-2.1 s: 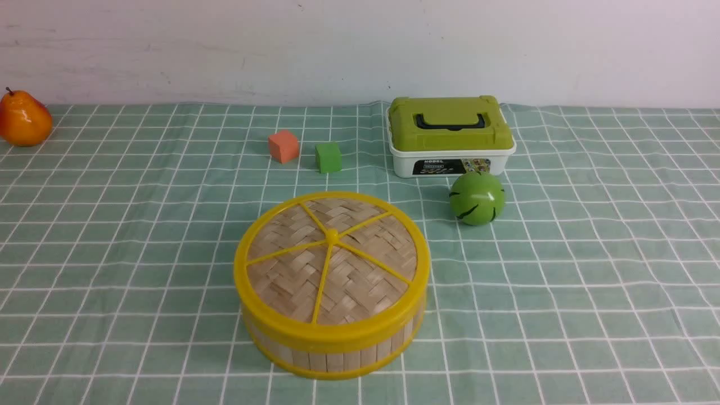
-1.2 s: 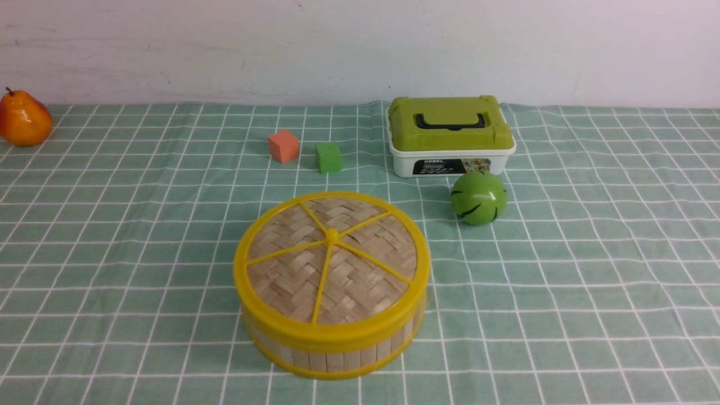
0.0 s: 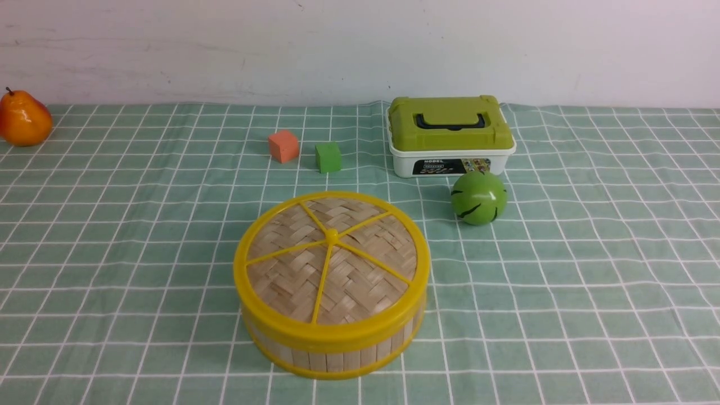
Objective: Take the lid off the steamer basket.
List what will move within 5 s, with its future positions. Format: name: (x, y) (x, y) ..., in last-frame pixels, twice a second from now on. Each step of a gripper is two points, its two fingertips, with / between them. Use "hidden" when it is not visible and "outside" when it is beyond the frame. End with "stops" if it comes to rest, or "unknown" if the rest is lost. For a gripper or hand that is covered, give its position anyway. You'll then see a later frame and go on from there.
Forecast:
yellow-rimmed woven steamer lid: (332, 268) (332, 268) (332, 268) (332, 268) (332, 268) (332, 268) (332, 268) (357, 222) (418, 141) (587, 291) (553, 305)
robot's right gripper: outside outside outside outside (610, 189)/(611, 189) (366, 194)/(377, 184) (320, 246)/(347, 220) (322, 231)/(328, 225) (424, 86)/(433, 80) (576, 249)/(585, 247) (542, 273)/(554, 269)

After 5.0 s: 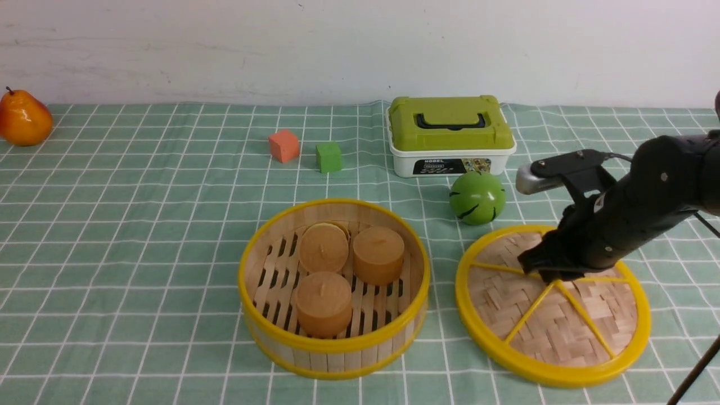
robot's right gripper: (543, 272)/(554, 269) (594, 197)/(624, 188) outside outside outside outside outside stops

